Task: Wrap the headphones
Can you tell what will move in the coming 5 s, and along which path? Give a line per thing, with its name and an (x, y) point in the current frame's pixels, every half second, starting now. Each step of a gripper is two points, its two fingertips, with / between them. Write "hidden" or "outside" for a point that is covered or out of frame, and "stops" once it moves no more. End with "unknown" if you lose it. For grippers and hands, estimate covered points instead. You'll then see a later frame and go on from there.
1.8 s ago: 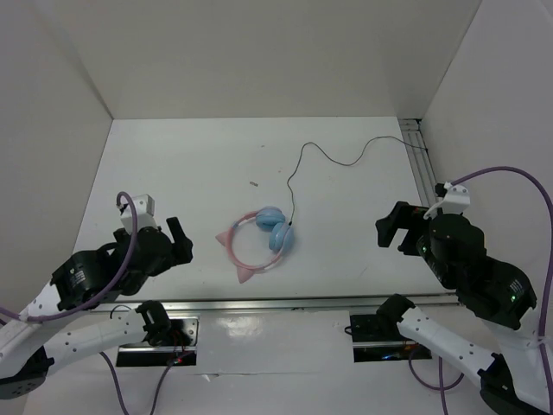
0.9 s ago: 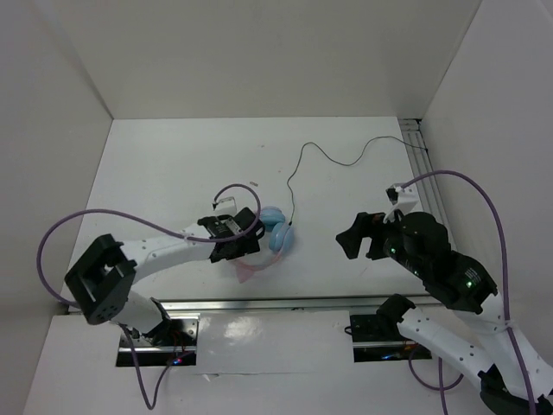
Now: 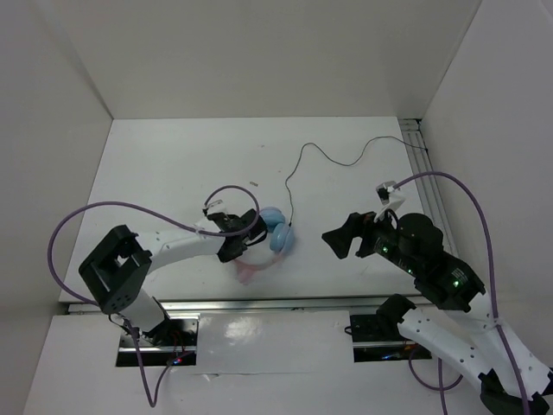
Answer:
pink and blue cat-ear headphones: (261, 240) (208, 200) (182, 181) (187, 187) (190, 193) (242, 229) (263, 256) (254, 256) (218, 230) (201, 218) (218, 228)
robot's left gripper: (227, 252)/(229, 251) (153, 202)/(156, 201) (137, 187)/(140, 187) (139, 190)/(142, 190) (133, 193)/(137, 192) (199, 208)/(202, 208) (231, 225)/(233, 227) (231, 237)/(233, 238) (163, 214)/(166, 214) (156, 219)/(159, 219) (160, 220)/(163, 220)
robot's right gripper: (321, 232)/(346, 225) (289, 238)/(307, 226) (268, 231)/(285, 208) (271, 206)/(293, 188) (291, 198)/(291, 198) (295, 204)/(295, 204) (303, 216)/(303, 216) (287, 245)/(287, 245) (274, 233)/(274, 233) (312, 193)/(313, 193) (316, 193)/(316, 193)

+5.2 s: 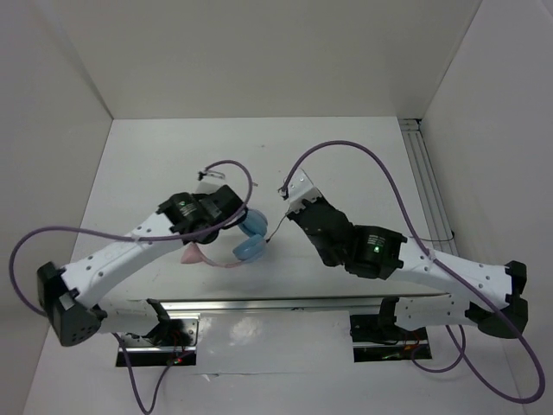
pink and blue cat-ear headphones: (229, 234) (266, 269) (264, 282) (257, 279) (243, 254) (220, 209) (227, 208) (243, 218) (259, 240) (266, 280) (266, 298)
robot's left gripper: (189, 225)/(192, 225) (237, 243)/(240, 245) (244, 253)/(245, 255) (227, 241)/(229, 243) (222, 237)/(224, 239) (176, 202)/(179, 202) (153, 198)/(156, 197) (182, 196)/(185, 195) (241, 228)/(243, 230) (254, 258)/(256, 261) (246, 256)/(248, 258)
robot's right gripper: (306, 196)/(306, 196) (296, 214)/(296, 214) (288, 223)/(288, 223) (275, 223)/(275, 223) (258, 232)/(261, 225) (258, 234)/(258, 234) (282, 202)/(282, 202) (317, 186)/(317, 186) (300, 211)/(300, 211) (295, 230)/(295, 230) (287, 234)/(287, 234)

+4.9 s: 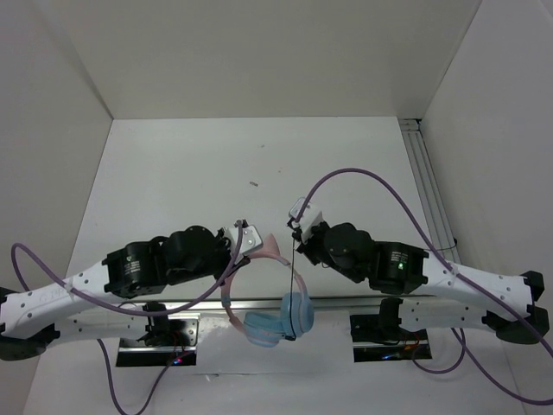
pink and blue cat-ear headphones: (268, 298) (261, 297) (261, 281) (262, 251) (256, 234) (232, 190) (218, 177) (196, 172) (162, 163) (190, 193) (220, 218)
robot's left gripper: (248, 256)/(250, 259) (241, 253)/(242, 255) (238, 245)/(239, 247) (221, 220)/(224, 221) (213, 211)/(215, 212) (188, 175)/(190, 176) (175, 167)/(177, 168) (136, 170)/(138, 169) (119, 171)/(121, 170) (118, 193)/(121, 192) (189, 213)/(192, 213)
robot's right gripper: (292, 232)/(292, 231) (279, 238)/(282, 233) (271, 235)/(280, 221) (266, 241)/(272, 230) (267, 232)/(273, 222) (262, 196)/(262, 196) (260, 205)/(260, 205) (270, 196)/(270, 196) (265, 218)/(265, 218) (341, 149)/(341, 149) (341, 136)/(341, 136)

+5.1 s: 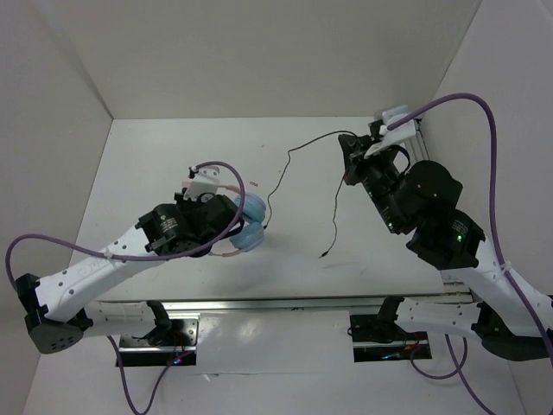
pink and blue cat-ear headphones: (225, 220) (267, 270) (270, 318) (269, 303) (269, 280) (278, 236) (294, 196) (241, 126) (237, 137) (256, 176) (270, 219)
robot's left gripper: (185, 211)/(188, 212) (237, 235)/(239, 237) (260, 271)/(261, 273) (260, 273)/(261, 276) (240, 258)/(241, 261) (237, 199)/(240, 201) (248, 173)/(251, 174) (193, 139)/(196, 138) (189, 127)/(192, 125) (196, 151)/(199, 151) (244, 194)/(246, 195)
robot's right gripper: (338, 134)/(338, 134) (312, 154)/(312, 154) (317, 143)/(317, 143) (307, 156)/(307, 156) (303, 158)/(303, 158) (272, 185)/(272, 185) (256, 187)/(256, 187) (272, 210)/(272, 210) (252, 236)/(252, 236) (257, 217)/(257, 217) (300, 187)/(300, 187)

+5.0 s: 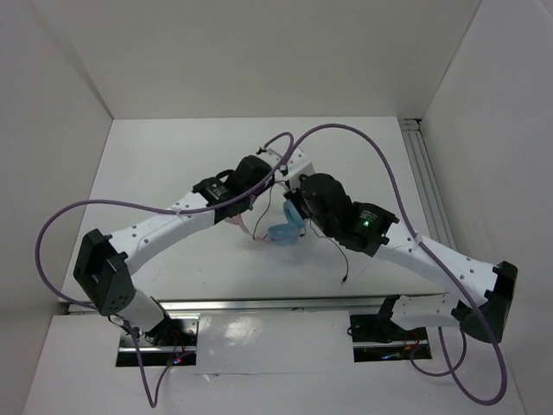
pink and blue cat-ear headphones: (270, 214) (272, 260) (274, 255) (276, 240) (261, 196) (220, 152) (219, 167) (251, 203) (275, 231) (269, 239) (263, 246)
robot's left gripper: (243, 190)/(245, 191) (251, 230)/(253, 232) (243, 221)/(245, 223) (241, 206)/(243, 207) (214, 182)/(217, 183) (170, 152)/(173, 151) (178, 166)/(180, 165) (225, 202)/(227, 203) (254, 206)/(255, 208) (237, 211)/(239, 214) (236, 212)/(238, 214)
robot's right gripper: (297, 189)/(297, 189) (318, 179)/(318, 179) (322, 180)/(322, 180) (285, 188)/(287, 187) (257, 221)/(258, 221) (251, 249)/(251, 249) (240, 264)/(240, 264) (279, 211)/(279, 211) (315, 190)/(315, 190) (304, 192)/(304, 192) (280, 229)/(281, 228)

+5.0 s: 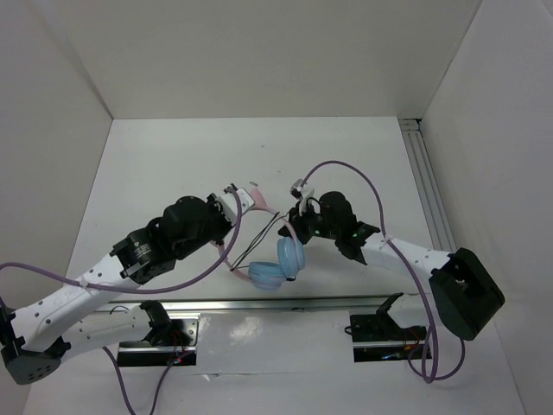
pink and blue cat-ear headphones: (263, 246) (271, 231) (276, 226) (282, 222) (286, 219) (289, 218) (285, 224) (280, 228) (283, 226) (284, 229) (292, 220)
robot's left gripper: (236, 211)/(238, 213) (239, 201)/(242, 203) (241, 199)/(244, 200) (246, 197)/(249, 198) (253, 196)/(255, 197) (253, 201)/(255, 202) (240, 203)/(243, 204) (240, 207)/(243, 208) (244, 205)/(246, 206) (246, 207)/(249, 208) (253, 204)/(255, 205)
robot's right gripper: (279, 231)/(280, 230) (273, 231)/(276, 228) (277, 239)/(280, 236) (274, 252)/(290, 240) (290, 250)/(310, 244) (320, 241)/(345, 245) (310, 236)/(338, 229) (301, 225)/(322, 209) (292, 219)/(305, 203) (298, 210)/(298, 210) (301, 231)/(301, 231)

